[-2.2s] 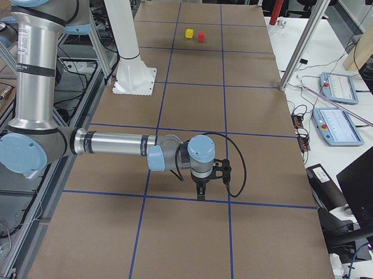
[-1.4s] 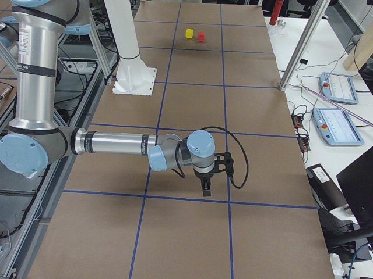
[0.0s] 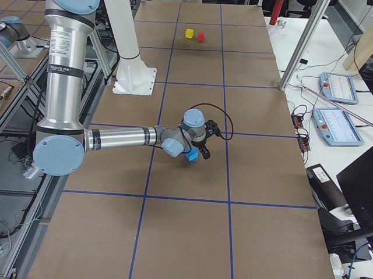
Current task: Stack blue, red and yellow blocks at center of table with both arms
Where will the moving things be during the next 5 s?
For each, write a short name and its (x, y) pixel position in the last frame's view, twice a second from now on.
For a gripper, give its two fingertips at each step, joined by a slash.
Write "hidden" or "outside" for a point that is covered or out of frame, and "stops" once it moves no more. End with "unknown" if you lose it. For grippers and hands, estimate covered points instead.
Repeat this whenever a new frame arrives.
blue block: (191, 153) (191, 153) (192, 152) (200, 125) (208, 97) (213, 78) (208, 80) (205, 81) hidden hidden hidden
robot's left gripper: outside/(217, 3) outside/(216, 3) outside/(216, 4) outside/(216, 4) outside/(216, 4) outside/(216, 4) outside/(216, 4) (220, 0)/(216, 4) (221, 0)/(217, 5) (219, 9)/(215, 13) (214, 22)/(212, 26)
robot's right gripper: (197, 144)/(205, 157) (190, 145)/(198, 158) (187, 148)/(192, 156) (200, 128)/(204, 135) (211, 92)/(213, 98) (210, 74)/(211, 79) (205, 77)/(205, 82) (205, 77)/(205, 84) (220, 73)/(221, 82) (237, 86)/(242, 98) (241, 115)/(251, 128)

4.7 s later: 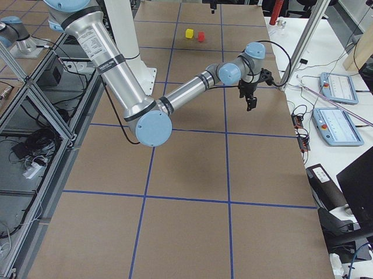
red block: (201, 37) (201, 37) (201, 37) (201, 37) (202, 36) (203, 47) (205, 59) (206, 71) stops
robot's left gripper: (217, 14)/(214, 18) (211, 27)/(210, 31) (207, 34)/(206, 40) (205, 38)/(203, 43) (205, 40)/(204, 43) (212, 42)/(211, 46) (209, 59)/(210, 63) (209, 72)/(209, 77) (209, 75)/(210, 79) stops
robot's right gripper: (241, 98)/(248, 110) (239, 127)/(250, 141) (233, 140)/(245, 156) (233, 141)/(244, 156) (232, 143)/(242, 159) (228, 155)/(236, 172) (226, 163)/(233, 181) stops

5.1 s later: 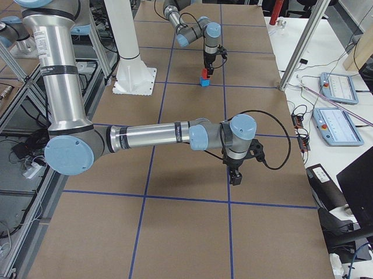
yellow block: hidden hidden (189, 34) (189, 34) (189, 34) (189, 34) (189, 34) (189, 34) (189, 34) (190, 33) (197, 42)
robot's left gripper: (208, 75)/(210, 80) (207, 74)/(210, 80) (208, 66)/(210, 74) (211, 39)/(208, 46) (208, 21)/(203, 26) (201, 20)/(197, 25) (196, 27)/(194, 32) (194, 32)/(191, 37) (193, 35)/(191, 39) (193, 36)/(190, 38) (204, 38)/(203, 41)
robot's right gripper: (225, 164)/(232, 182) (225, 164)/(232, 182) (225, 164)/(232, 183) (221, 168)/(227, 187) stops

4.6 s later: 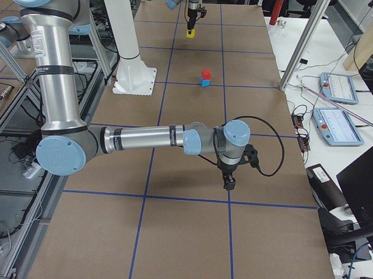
yellow block: (191, 33) (198, 44) (206, 55) (209, 62) (208, 65) stops
robot's left gripper: (194, 36)/(192, 38) (205, 38)/(205, 42) (208, 52)/(209, 56) (211, 63)/(212, 68) (210, 66)/(211, 70) (209, 66)/(210, 70) (209, 66)/(210, 71) (208, 63)/(210, 70) (208, 48)/(208, 55) (216, 19)/(214, 25) outside/(212, 3)
robot's right gripper: (220, 168)/(226, 187) (220, 168)/(226, 187) (221, 168)/(227, 186) (221, 167)/(227, 186) (221, 167)/(227, 186) (221, 167)/(227, 186) (221, 167)/(227, 186) (221, 167)/(227, 186) (223, 171)/(227, 191) (220, 180)/(223, 202) (219, 181)/(222, 202)

